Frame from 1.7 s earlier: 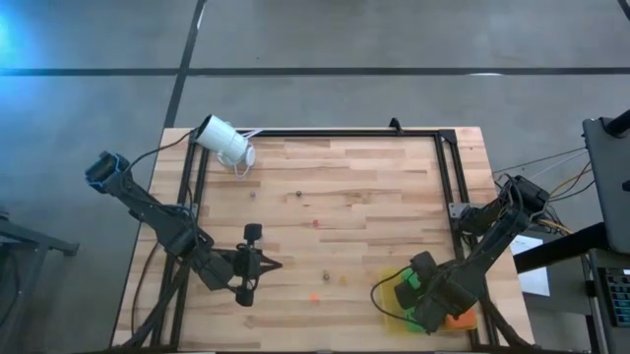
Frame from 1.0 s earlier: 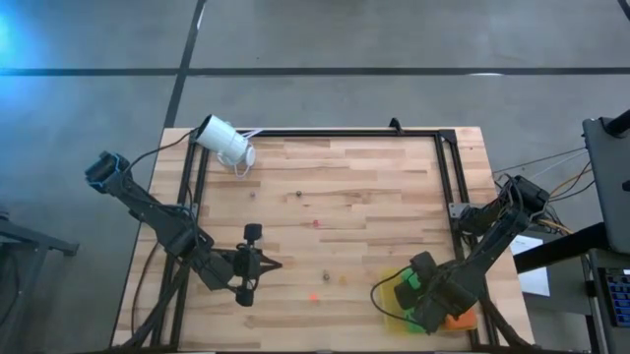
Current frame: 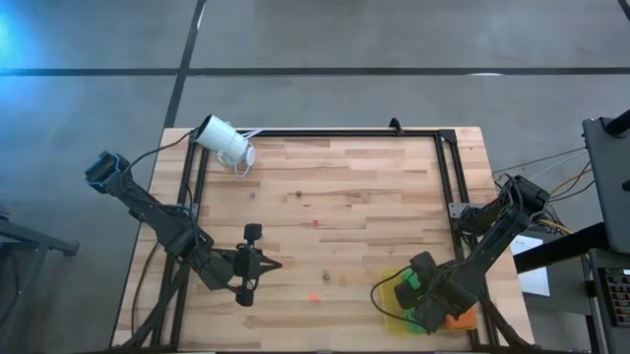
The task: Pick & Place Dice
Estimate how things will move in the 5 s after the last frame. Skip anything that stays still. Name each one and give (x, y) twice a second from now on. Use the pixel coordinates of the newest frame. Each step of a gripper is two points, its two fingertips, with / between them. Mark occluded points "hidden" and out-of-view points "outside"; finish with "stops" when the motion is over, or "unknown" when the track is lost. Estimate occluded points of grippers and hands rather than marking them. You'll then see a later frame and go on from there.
robot's right gripper: (407, 286)/(429, 277) (407, 286)/(429, 277) (407, 286)/(431, 276) (408, 284)/(434, 276) (394, 275)/(418, 266) (379, 276)/(397, 255) (368, 280)/(382, 254) (353, 294)/(361, 265) (345, 292)/(352, 264) (339, 289)/(350, 265) (334, 289)/(346, 268)

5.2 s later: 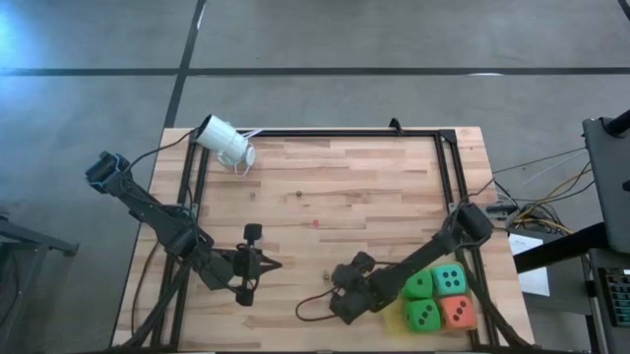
robot's right gripper: (334, 292)/(346, 269) (335, 290)/(345, 272) (338, 285)/(344, 276) (339, 283)/(342, 278) (339, 282)/(341, 278) (338, 282)/(341, 279) (340, 281)/(341, 278) (355, 284)/(357, 280) (381, 283)/(384, 280) (388, 284)/(391, 281) (390, 288)/(394, 283)

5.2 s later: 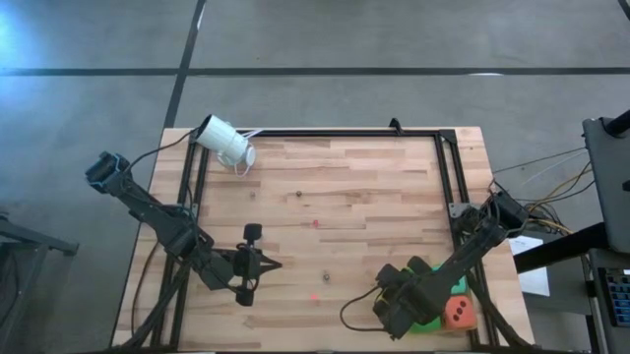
small brown die: (326, 277) (326, 277) (326, 277) (326, 277) (326, 277) (326, 277) (326, 277) (326, 277) (326, 277) (329, 275) (348, 277)
robot's right gripper: (389, 289)/(395, 282) (388, 290)/(396, 280) (387, 287)/(393, 278) (367, 272)/(374, 263) (341, 286)/(343, 275) (333, 279)/(333, 271) (327, 282)/(327, 274) (326, 280)/(326, 272) (325, 280)/(325, 272) (325, 277)/(325, 274) (348, 277)/(348, 274)

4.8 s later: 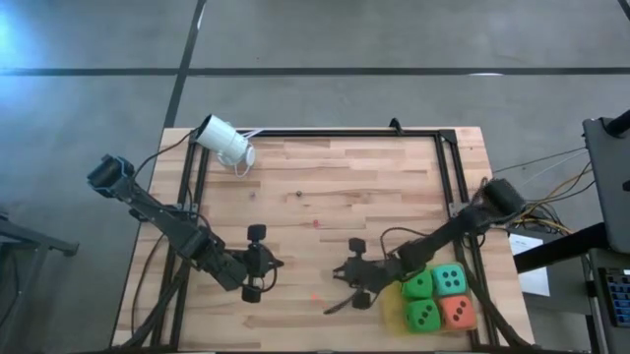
small brown die: (335, 273) (368, 282) hidden hidden hidden hidden hidden hidden hidden hidden hidden
robot's left gripper: (283, 263)/(283, 264) (283, 263)/(283, 264) (283, 263)/(283, 264) (283, 263)/(283, 264) (283, 263)/(283, 264) (283, 263)/(283, 264) (283, 263)/(283, 264) (283, 263)/(283, 264) (282, 263)/(282, 263) (272, 255)/(272, 255) (270, 257)/(270, 260)
robot's right gripper: (334, 277)/(334, 273) (369, 285)/(369, 282) (388, 290)/(389, 287) (398, 302)/(398, 298) (397, 301)/(398, 291) (392, 293)/(392, 282) (396, 282)/(397, 271) (393, 274)/(394, 263) (380, 278)/(380, 266) (369, 266)/(371, 255) (367, 267)/(369, 257)

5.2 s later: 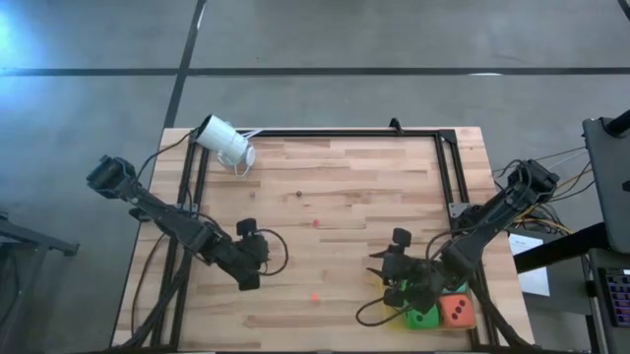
robot's left gripper: (269, 251)/(269, 259) (255, 234)/(260, 239) (257, 235)/(262, 239) (256, 230)/(262, 234) (256, 230)/(263, 234) (256, 230)/(262, 233) (259, 234)/(265, 237) (259, 234)/(264, 238) (257, 235)/(261, 237) (271, 234)/(273, 236) (308, 234)/(310, 236)

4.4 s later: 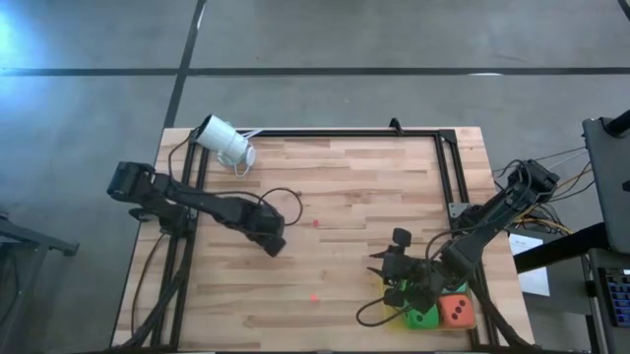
yellow tray: (428, 298) (428, 298) (428, 298) (428, 298) (428, 298) (428, 298) (428, 298) (428, 298) (424, 305) (420, 311) (420, 311)
large orange die: (456, 311) (456, 311) (456, 311) (456, 311) (456, 311) (456, 311) (456, 311) (456, 311) (450, 322) (446, 331) (446, 331)
large teal die: (449, 278) (449, 278) (449, 278) (449, 278) (449, 278) (449, 278) (449, 278) (449, 278) (448, 290) (447, 299) (447, 299)
large green die showing three: (420, 313) (420, 313) (420, 313) (420, 313) (420, 313) (420, 313) (420, 313) (420, 313) (415, 319) (411, 325) (411, 325)
large green die showing one: (417, 281) (417, 281) (417, 281) (417, 281) (417, 281) (417, 281) (417, 281) (417, 281) (416, 288) (415, 294) (415, 294)
robot's left gripper: (263, 235)/(265, 237) (302, 233)/(303, 235) (322, 243)/(322, 246) (326, 245)/(326, 247) (324, 245)/(324, 245) (313, 248)/(313, 248) (300, 266)/(300, 266) stops
robot's right gripper: (368, 267)/(369, 257) (368, 267)/(370, 257) (368, 267)/(370, 257) (368, 267)/(369, 257) (367, 267)/(369, 258) (367, 263)/(369, 255) (360, 259)/(360, 251) stops

